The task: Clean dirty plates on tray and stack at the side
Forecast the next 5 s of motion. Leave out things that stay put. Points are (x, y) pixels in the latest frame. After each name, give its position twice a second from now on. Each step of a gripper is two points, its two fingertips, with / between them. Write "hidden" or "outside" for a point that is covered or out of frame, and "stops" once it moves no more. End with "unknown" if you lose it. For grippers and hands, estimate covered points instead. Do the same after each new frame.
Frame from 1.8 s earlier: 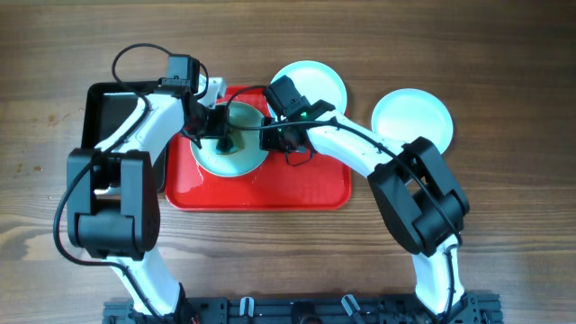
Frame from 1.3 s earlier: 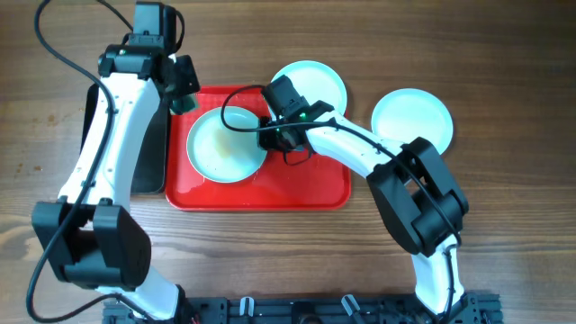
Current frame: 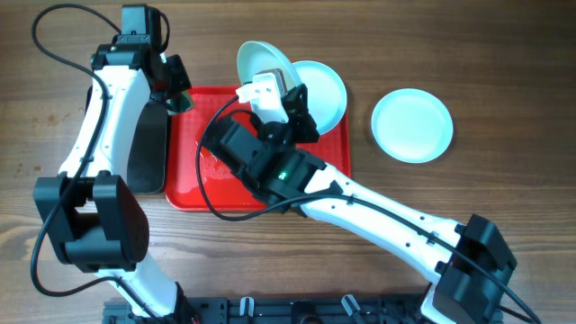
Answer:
green sponge: (180, 103) (180, 103) (180, 102) (182, 102) (183, 101) (183, 101) (183, 101) (184, 100) (183, 100) (183, 101) (194, 109)
light blue plate: (268, 74) (278, 100) (305, 117) (358, 121) (411, 125) stops
light blue plate: (307, 98) (307, 98) (307, 98) (307, 98) (307, 98) (301, 111) (293, 126) (294, 125) (271, 123) (256, 122) (255, 121)
robot's left gripper: (173, 87)/(173, 87) (173, 87)/(173, 87) (173, 87)/(174, 87) (174, 87)/(174, 86) (176, 85)/(176, 85) (177, 85)/(177, 85) (177, 85)/(177, 85) (177, 84)/(177, 84) (177, 85)/(177, 85) (177, 85)/(177, 85) (184, 91)/(185, 91)
robot's right gripper: (303, 87)/(303, 87) (288, 106)/(288, 106) (409, 103)/(409, 103) (459, 137)/(466, 142) (374, 102)/(393, 109) (314, 125)/(326, 131) (296, 122)/(311, 125) (320, 108)/(328, 107) (303, 132)/(304, 132) (277, 123)/(296, 123) (291, 123)/(291, 123)

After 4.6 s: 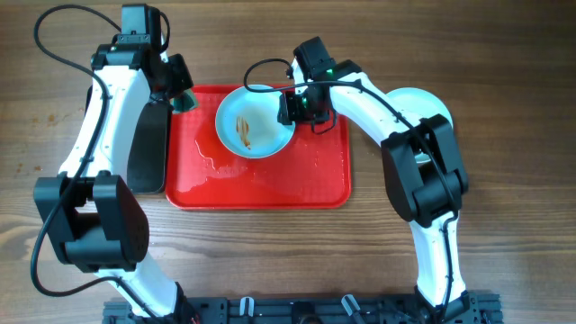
green sponge: (184, 102) (197, 111) (228, 128) (232, 140) (236, 153) (239, 161) (237, 152) (235, 143) (228, 143) (247, 163) (216, 127)
light blue plate: (256, 121) (255, 121) (244, 131) (244, 135) (243, 138) (243, 140) (242, 139) stops
robot's left gripper: (177, 86)/(177, 86) (191, 95)/(191, 95) (225, 114)/(225, 114) (247, 147)/(247, 147) (224, 129)/(224, 129) (248, 141)/(248, 141) (224, 136)/(224, 136) (258, 144)/(258, 144) (214, 134)/(214, 134) (242, 163)/(242, 163) (207, 106)/(207, 106)
robot's right gripper: (280, 119)/(297, 119) (291, 124)/(291, 124) (281, 133)/(281, 133) (281, 133)/(281, 133) (279, 134)/(279, 134) stops

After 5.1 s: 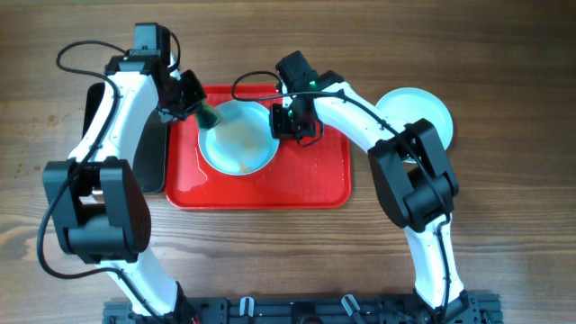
green sponge: (207, 117) (193, 117) (193, 117) (192, 117) (193, 117) (193, 116) (193, 114) (150, 123) (131, 140) (131, 146) (131, 145)
light blue plate: (239, 138) (243, 138) (284, 104) (294, 81) (312, 116) (401, 104) (410, 123) stops
robot's left gripper: (199, 106)/(199, 106) (185, 105)/(185, 105) (184, 105)/(185, 105) (185, 105)/(185, 105) (185, 105)/(185, 105) (185, 105)/(185, 105) (184, 102)/(184, 102) (139, 109)/(139, 109) (116, 133)/(137, 129) (97, 116)/(143, 106) (105, 114)/(159, 106)
robot's right gripper: (273, 135)/(279, 135) (282, 135)/(282, 135) (326, 90)/(326, 90) (322, 78)/(322, 78) (343, 100)/(343, 100) (459, 114)/(459, 114) (439, 134)/(454, 141) (349, 104)/(370, 106) (309, 117)/(334, 116) (311, 116)/(336, 114) (311, 104)/(340, 99)

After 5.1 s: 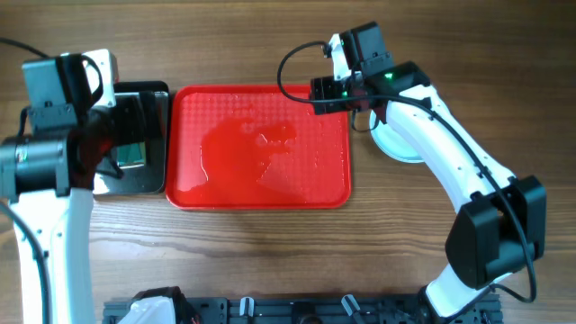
robot's left gripper: (102, 116)/(157, 108) (103, 122)/(159, 114) (104, 122)/(159, 114) (104, 122)/(159, 114) (104, 122)/(159, 114) (104, 122)/(159, 114) (104, 122)/(159, 114) (104, 122)/(159, 114) (104, 122)/(159, 114) (104, 122)/(159, 114) (109, 144)/(164, 138)
robot's right gripper: (311, 95)/(340, 90) (325, 71)/(360, 65) (321, 68)/(364, 60) (320, 69)/(366, 60) (338, 64)/(387, 50) (420, 104)/(477, 98) (413, 157)/(466, 151) (404, 167)/(453, 161) stops

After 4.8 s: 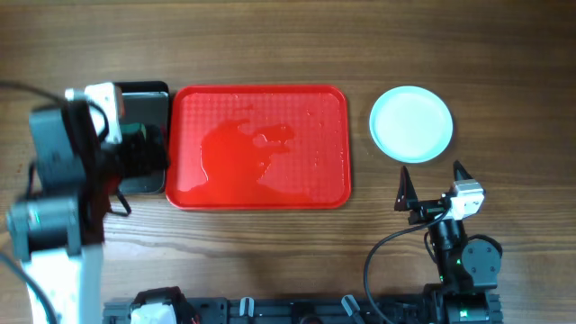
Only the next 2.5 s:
robot's left gripper: (107, 140)/(162, 132) (126, 155)/(179, 154) (143, 171)/(192, 171) stops

